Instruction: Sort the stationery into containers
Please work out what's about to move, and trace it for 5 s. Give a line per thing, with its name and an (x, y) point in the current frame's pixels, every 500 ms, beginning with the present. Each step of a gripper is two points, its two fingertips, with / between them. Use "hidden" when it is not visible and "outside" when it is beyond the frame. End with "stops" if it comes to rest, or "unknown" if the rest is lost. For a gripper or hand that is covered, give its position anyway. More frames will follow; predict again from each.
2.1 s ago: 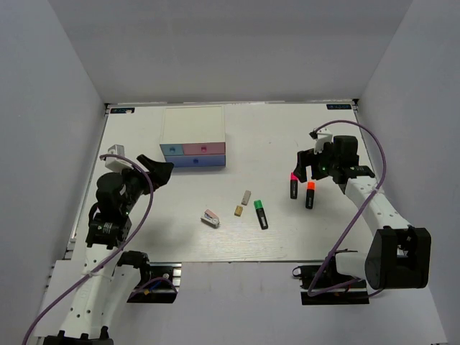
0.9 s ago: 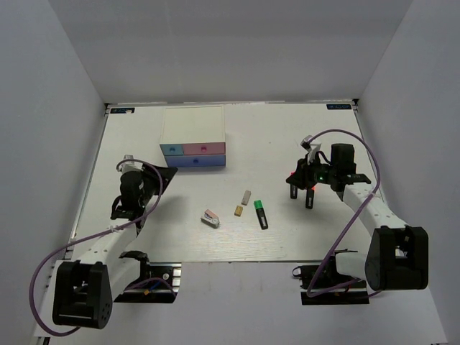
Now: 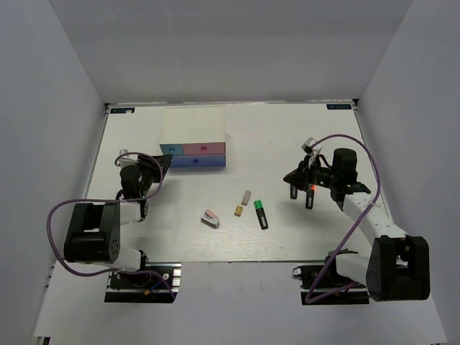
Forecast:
light blue drawer: (172, 149) (172, 149) (172, 149) (171, 152) (171, 156) stops
grey eraser: (246, 198) (246, 198) (246, 198) (246, 198) (246, 198) (246, 198) (246, 198) (246, 198) (246, 198) (221, 181) (187, 157)
robot's left gripper: (169, 160)/(171, 155) (171, 152)/(172, 148) (172, 150)/(172, 148) (171, 161)/(172, 159) (171, 166)/(172, 164) (170, 179)/(174, 168) (167, 185)/(176, 172) (162, 200)/(174, 187) (161, 209)/(174, 195) stops
robot's right gripper: (284, 177)/(285, 176) (284, 178)/(285, 177) (283, 180)/(285, 178) (283, 180)/(285, 178) (280, 182)/(282, 178) (266, 185)/(268, 175) (257, 195)/(252, 183) (249, 204)/(242, 193) (247, 200)/(244, 197) (230, 175)/(228, 171) (176, 144)/(176, 138)

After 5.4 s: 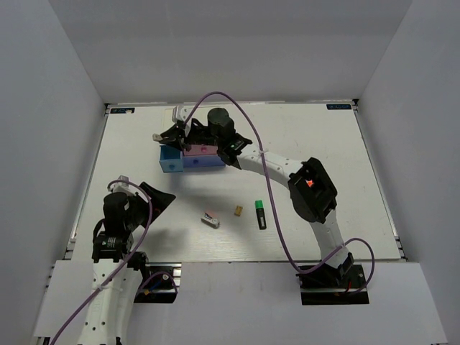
robot's left gripper: (160, 209)/(173, 196) (161, 210)/(174, 197) (161, 207)/(174, 194) (167, 192)/(177, 184) (193, 184)/(200, 181) (224, 201)/(236, 202) (238, 208)/(249, 211) (232, 207)/(243, 210) (236, 203)/(238, 204) (202, 149)/(205, 148) (171, 149)/(174, 147)
robot's right gripper: (160, 139)/(160, 135) (163, 148)/(164, 143) (167, 155)/(168, 148) (183, 135)/(183, 134) (244, 150)/(253, 139) (283, 161)/(283, 161) (293, 164)/(298, 162) (293, 170)/(299, 168) (286, 175)/(300, 169) (282, 182)/(282, 182) (280, 185)/(282, 182)

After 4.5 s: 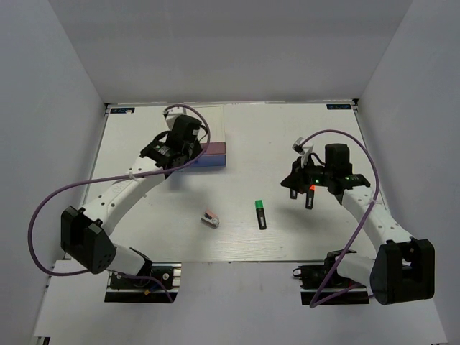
light blue drawer: hidden (171, 158) (171, 158) (171, 158) (171, 158) (171, 154) (172, 150) (172, 149) (172, 149) hidden hidden
robot's left gripper: (196, 148)/(198, 147) (170, 150)/(172, 149) (163, 154)/(174, 147) (168, 170)/(168, 170) (170, 180)/(178, 175) (169, 167)/(176, 162) (170, 159)/(177, 154) (173, 163)/(179, 159) (192, 160)/(196, 158) (204, 154)/(210, 150) (200, 151)/(204, 149)
robot's right gripper: (281, 183)/(282, 182) (279, 185)/(282, 182) (279, 186)/(283, 181) (276, 189)/(283, 181) (276, 189)/(281, 183) (277, 188)/(283, 181) (277, 189)/(283, 182) (276, 191)/(285, 179) (278, 187)/(279, 185) stops

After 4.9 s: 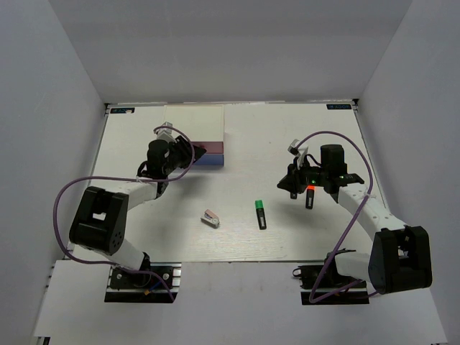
green-capped highlighter: (261, 215) (261, 215) (261, 215) (261, 215) (261, 215) (261, 215) (261, 215) (261, 215) (258, 212) (235, 165) (206, 141)
robot's left gripper: (201, 152)/(205, 150) (201, 153)/(206, 150) (201, 151)/(207, 148) (204, 152)/(207, 151) (203, 163)/(206, 162) (196, 171)/(211, 166) (179, 185)/(197, 180) (171, 208)/(188, 198) (170, 212)/(186, 200) stops
robot's right gripper: (277, 185)/(279, 182) (277, 185)/(280, 182) (277, 185)/(280, 182) (277, 185)/(280, 182) (275, 188)/(280, 181) (268, 197)/(276, 185) (261, 209)/(267, 203) (255, 213)/(267, 205) (255, 214)/(260, 210) (229, 161)/(232, 155) (199, 142)/(201, 134)

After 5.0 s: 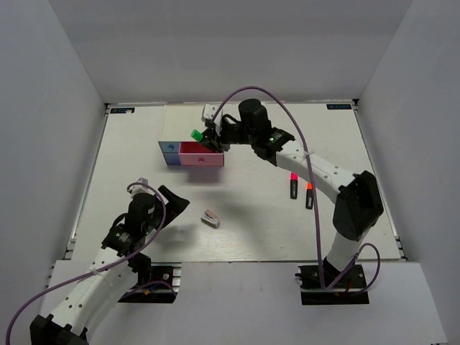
green-capped highlighter: (206, 141) (204, 140) (203, 143) (204, 151) (206, 151) hidden (206, 151) stops
pink-capped highlighter: (294, 185) (294, 185) (294, 185) (294, 185) (294, 185) (294, 185) (294, 185) (294, 185) (294, 185) (285, 187) (275, 190)
robot's left gripper: (172, 214)/(187, 201) (173, 214)/(188, 202) (174, 213)/(188, 200) (174, 212)/(188, 200) (183, 212)/(196, 200) (228, 169)/(236, 167) (280, 174)/(290, 176) (282, 177)/(296, 181) (286, 179)/(300, 183) (288, 183)/(299, 187) (275, 186)/(282, 188)
robot's right gripper: (200, 142)/(202, 135) (195, 140)/(196, 132) (197, 143)/(198, 136) (202, 146)/(205, 134) (256, 130)/(259, 128) (305, 173)/(315, 172) (314, 183)/(321, 184) (315, 186)/(323, 187) (317, 189)/(325, 190) stops

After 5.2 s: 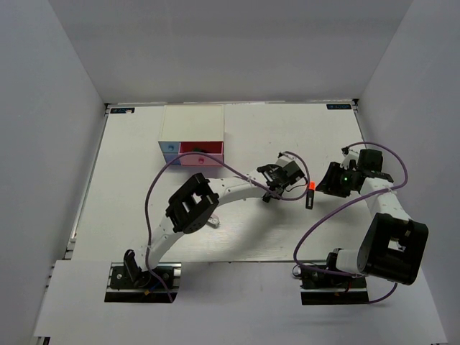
pink-capped highlighter: (272, 190) (270, 177) hidden hidden (195, 134) (196, 138) (197, 139) hidden hidden hidden (200, 150)
robot's left gripper: (266, 189)/(273, 192) (269, 176)/(275, 179) (223, 143)/(230, 141) (200, 140)/(205, 135) (198, 135)/(202, 129) (196, 141)/(200, 136) (197, 143)/(200, 137) (198, 144)/(201, 138) (196, 146)/(203, 135) (193, 147)/(203, 130) (184, 140)/(192, 129)
robot's right gripper: (317, 189)/(325, 191) (314, 188)/(321, 190) (313, 187)/(318, 188) (311, 187)/(316, 188) (311, 187)/(316, 188) (311, 188)/(315, 189) (310, 188)/(315, 189) (310, 188)/(315, 189) (310, 188)/(315, 189) (311, 188)/(317, 189) (317, 190)/(323, 191)

